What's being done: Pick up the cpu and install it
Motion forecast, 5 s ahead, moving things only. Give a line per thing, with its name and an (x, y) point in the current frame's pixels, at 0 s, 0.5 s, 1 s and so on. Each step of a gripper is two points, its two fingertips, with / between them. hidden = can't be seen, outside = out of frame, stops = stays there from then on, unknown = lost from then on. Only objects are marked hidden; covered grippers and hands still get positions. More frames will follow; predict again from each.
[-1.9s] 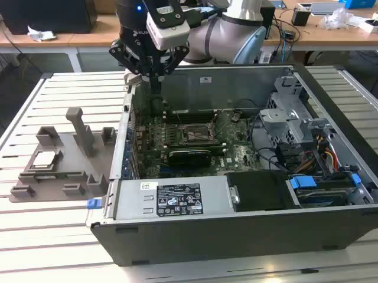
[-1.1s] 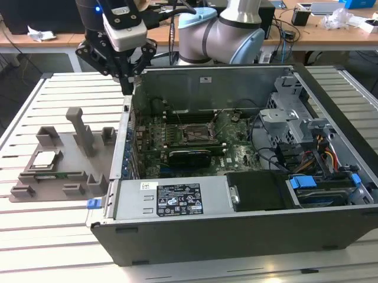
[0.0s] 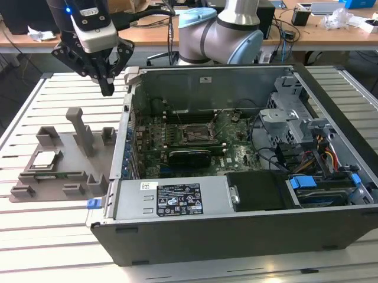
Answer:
gripper: (109, 98)/(109, 98) (103, 98)/(103, 98) (98, 99)/(97, 99) (94, 99)/(94, 99) (90, 99)/(89, 99) (86, 99)/(86, 99) (74, 100)/(73, 100) (67, 100)/(67, 100) (59, 101)/(59, 101) (52, 102)/(52, 102) (43, 102)/(42, 102)

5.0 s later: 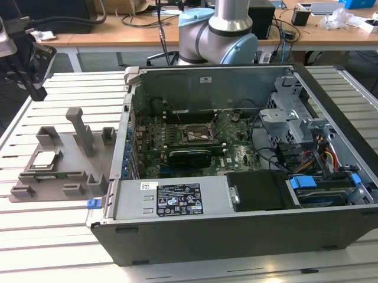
gripper: (43, 102)/(42, 102) (35, 103)/(35, 103) (28, 103)/(28, 103) (20, 103)/(20, 103) (15, 104)/(15, 104) (8, 104)/(8, 104) (4, 105)/(4, 105) (4, 104)/(4, 104) (4, 104)/(4, 104) (6, 105)/(2, 104) (15, 104)/outside

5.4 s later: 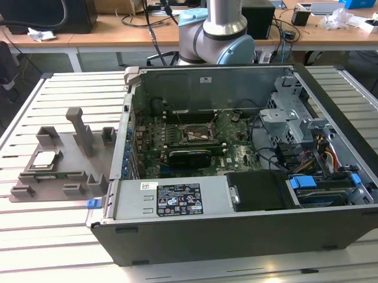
gripper: (17, 103)/outside (15, 106)/outside (16, 106)/outside (18, 109)/outside (19, 111)/outside (21, 114)/outside (23, 116)/outside (24, 118)/outside (25, 119)/outside (26, 121)/outside (27, 123)/outside

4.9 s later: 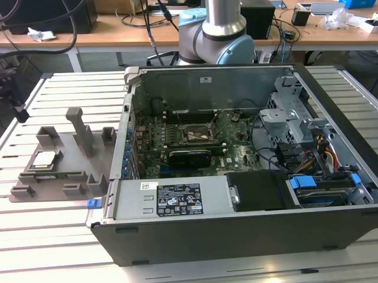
gripper: (27, 123)/outside (28, 124)/(0, 125) (29, 126)/(1, 126) (30, 127)/(2, 127) (31, 128)/(3, 129) (32, 130)/(5, 131) (33, 131)/(6, 132) (34, 132)/(7, 133) (35, 134)/(8, 134) (35, 135)/(9, 135) (36, 136)/(10, 137)

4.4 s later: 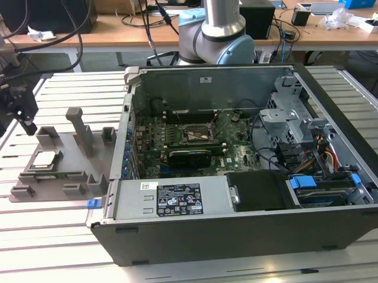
gripper: (35, 135)/(8, 135) (36, 136)/(10, 137) (37, 138)/(11, 138) (38, 139)/(12, 139) (39, 140)/(12, 140) (39, 141)/(13, 141) (40, 141)/(14, 142) (41, 143)/(15, 143) (42, 144)/(16, 145) (44, 146)/(19, 146) (47, 146)/(22, 147)

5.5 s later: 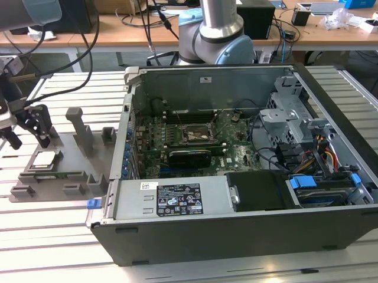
gripper: (48, 146)/(24, 147) (48, 146)/(24, 147) (48, 147)/(24, 149) (49, 148)/(24, 150) (49, 149)/(25, 151) (51, 152)/(27, 153) (52, 153)/(28, 155) (53, 154)/(29, 156) (53, 155)/(30, 157) (54, 157)/(31, 158) (58, 160)/(38, 161)

